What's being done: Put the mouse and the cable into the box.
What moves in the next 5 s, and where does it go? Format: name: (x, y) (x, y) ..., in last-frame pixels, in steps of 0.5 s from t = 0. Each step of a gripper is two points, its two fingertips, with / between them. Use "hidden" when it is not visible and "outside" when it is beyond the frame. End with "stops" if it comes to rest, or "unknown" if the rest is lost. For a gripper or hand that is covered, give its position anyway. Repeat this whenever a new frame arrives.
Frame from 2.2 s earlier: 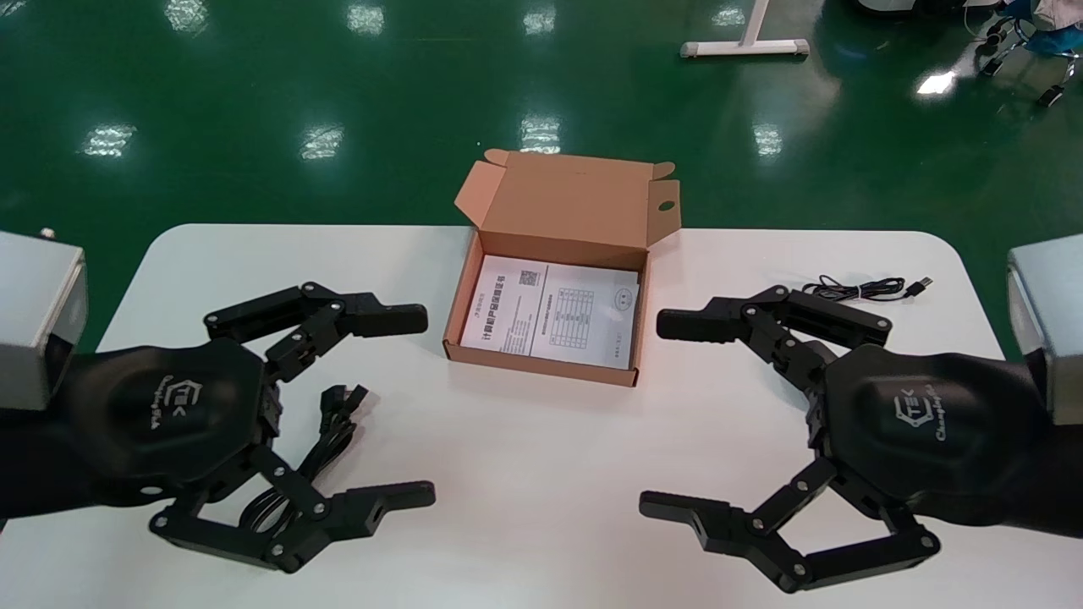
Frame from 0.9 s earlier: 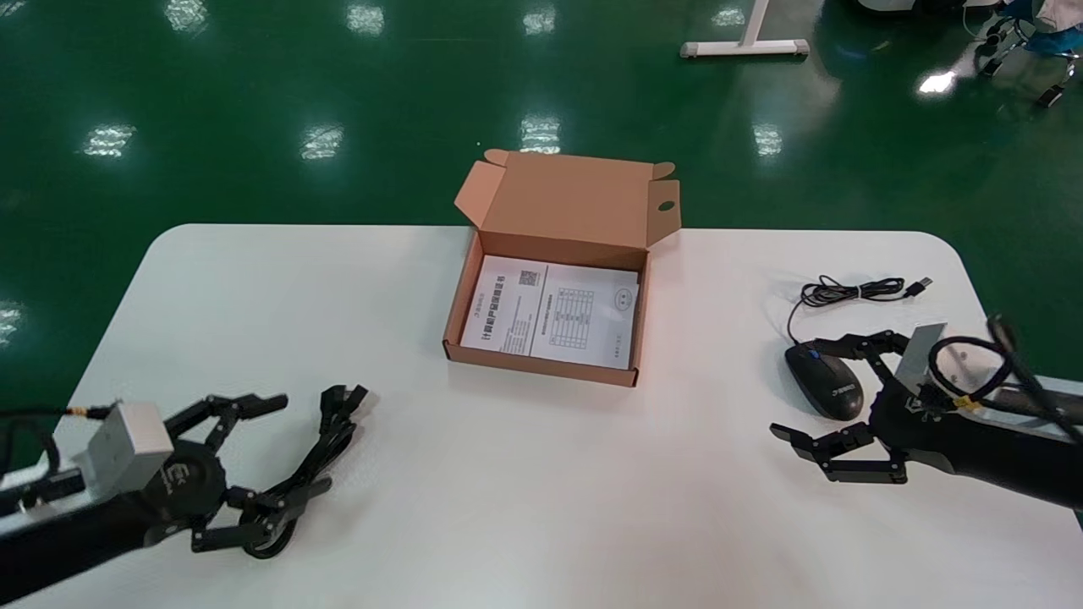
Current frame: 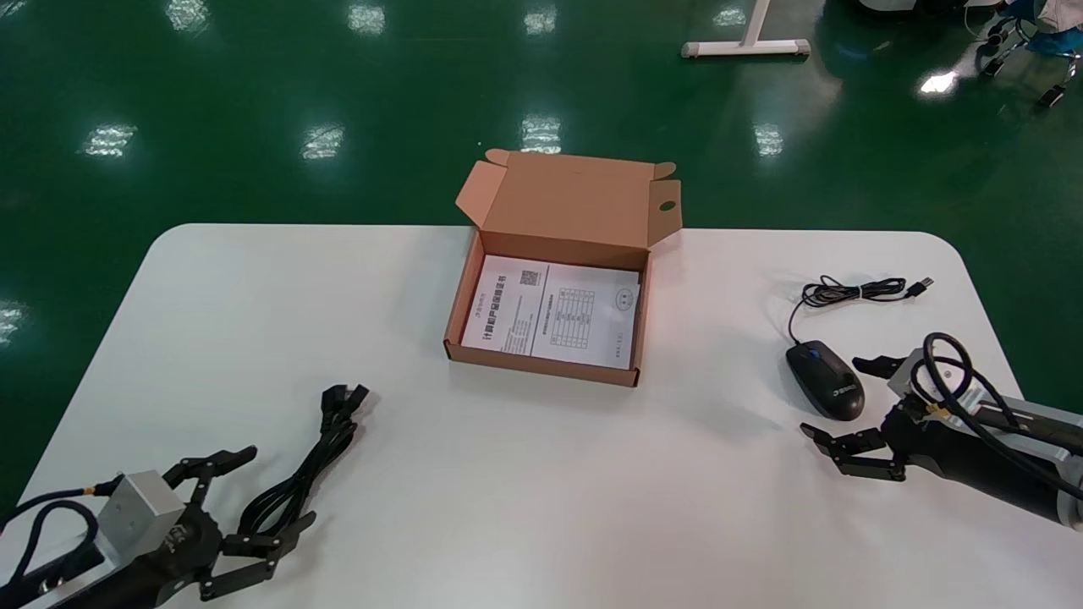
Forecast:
black wired mouse: (824, 379) (824, 379) (824, 379) (826, 377) (828, 376) (828, 376) (828, 376) (828, 373) (832, 347) (823, 235) (748, 172)
bundled black power cable: (306, 470) (306, 470) (306, 470) (306, 470) (306, 470) (306, 470) (306, 470) (304, 469) (290, 461) (265, 391) (254, 346)
robot's left gripper: (305, 514)/(262, 458) (308, 522)/(264, 467) (300, 531)/(254, 479) (302, 512)/(254, 463) (299, 503)/(250, 455) (297, 514)/(247, 467) (297, 514)/(248, 468) (296, 504)/(258, 469) (286, 485)/(268, 470) (260, 409)/(252, 404) (253, 376)/(245, 371)
robot's right gripper: (810, 415)/(853, 366) (815, 411)/(861, 365) (812, 395)/(860, 353) (810, 378)/(859, 338) (807, 384)/(857, 344) (812, 392)/(863, 355) (812, 392)/(861, 356) (814, 385)/(851, 358) (819, 354)/(847, 334) (809, 222)/(844, 201) (725, 111)/(761, 82)

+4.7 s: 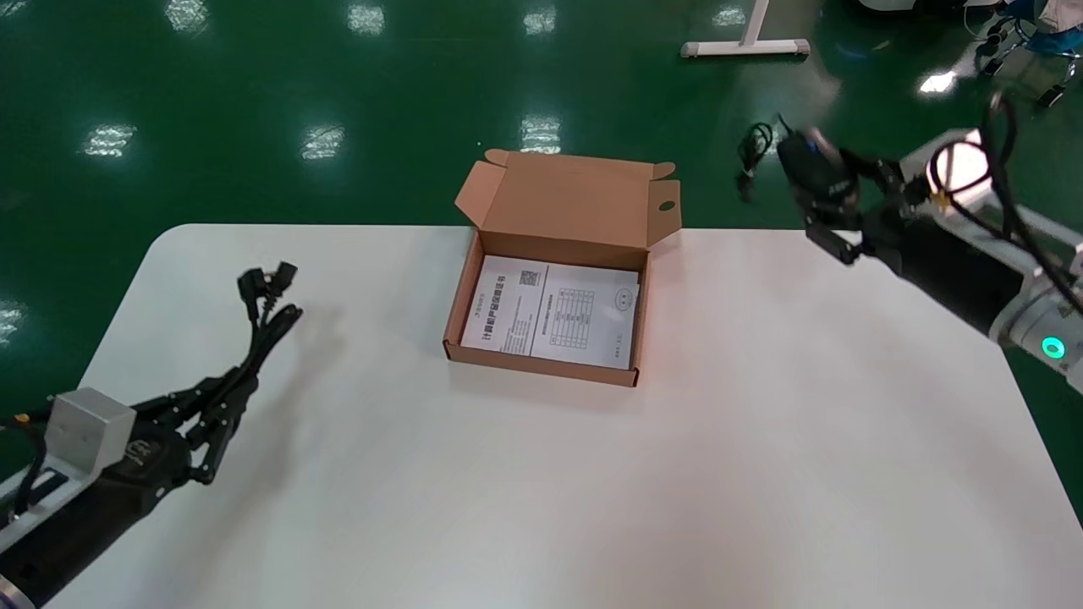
black wired mouse: (816, 171) (702, 172) (620, 210) (594, 276) (584, 299) (576, 308) (565, 294) (565, 266) stops
bundled black power cable: (254, 347) (255, 345) (251, 347) (248, 352) (255, 351) (254, 343) (300, 293) (446, 266) (554, 269) (567, 276) (563, 293)
robot's left gripper: (252, 385)/(244, 380) (255, 377)/(247, 372) (251, 381)/(243, 377) (247, 386)/(239, 382) (251, 386)/(243, 382) (255, 380)/(247, 376) (290, 330)/(283, 324) (426, 302)/(421, 294) (530, 291)/(527, 283) (535, 296)/(534, 288) (538, 309)/(537, 300)
robot's right gripper: (786, 162)/(822, 139) (679, 130)/(712, 98) (610, 238)/(636, 206) (585, 287)/(607, 257) (578, 312)/(598, 283) (573, 314)/(593, 285) (591, 307)/(616, 270) (703, 271)/(744, 223) (756, 273)/(804, 222) stops

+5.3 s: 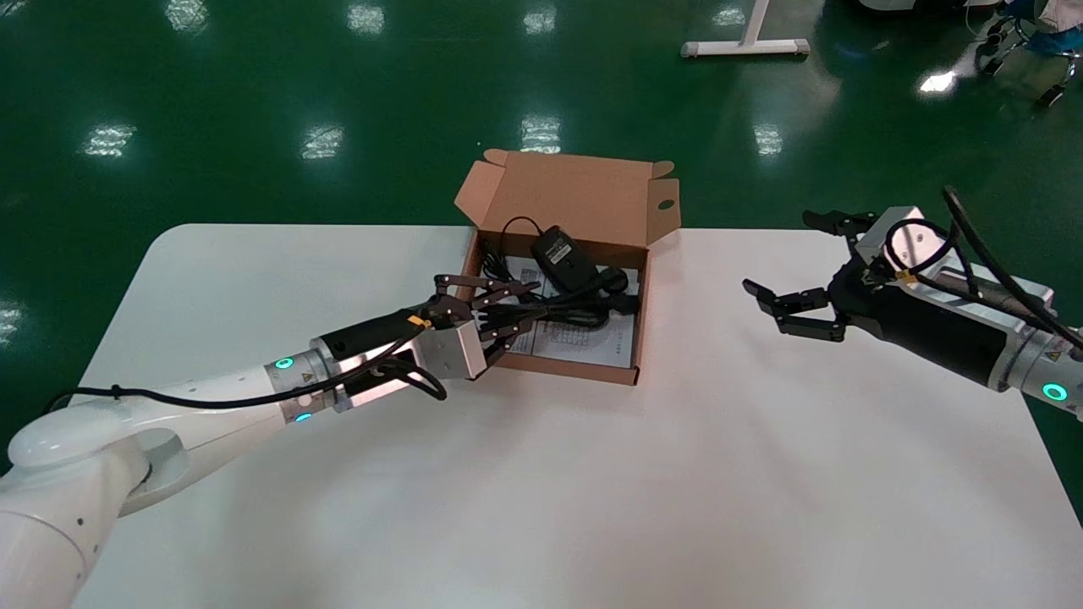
robot's left gripper: (532, 291)/(528, 278) (491, 215)/(467, 182) (455, 200)/(411, 140) (433, 220)/(385, 137) (425, 298)/(392, 194) (420, 464)/(414, 327) (417, 510)/(418, 362) (417, 498)/(416, 354) stops
robot's right gripper: (761, 261)/(812, 211) (788, 201)/(850, 162) (771, 183)/(832, 136) (737, 200)/(791, 139) (698, 274)/(737, 189) (669, 436)/(684, 308) (667, 487)/(675, 344) (667, 473)/(677, 334) stops

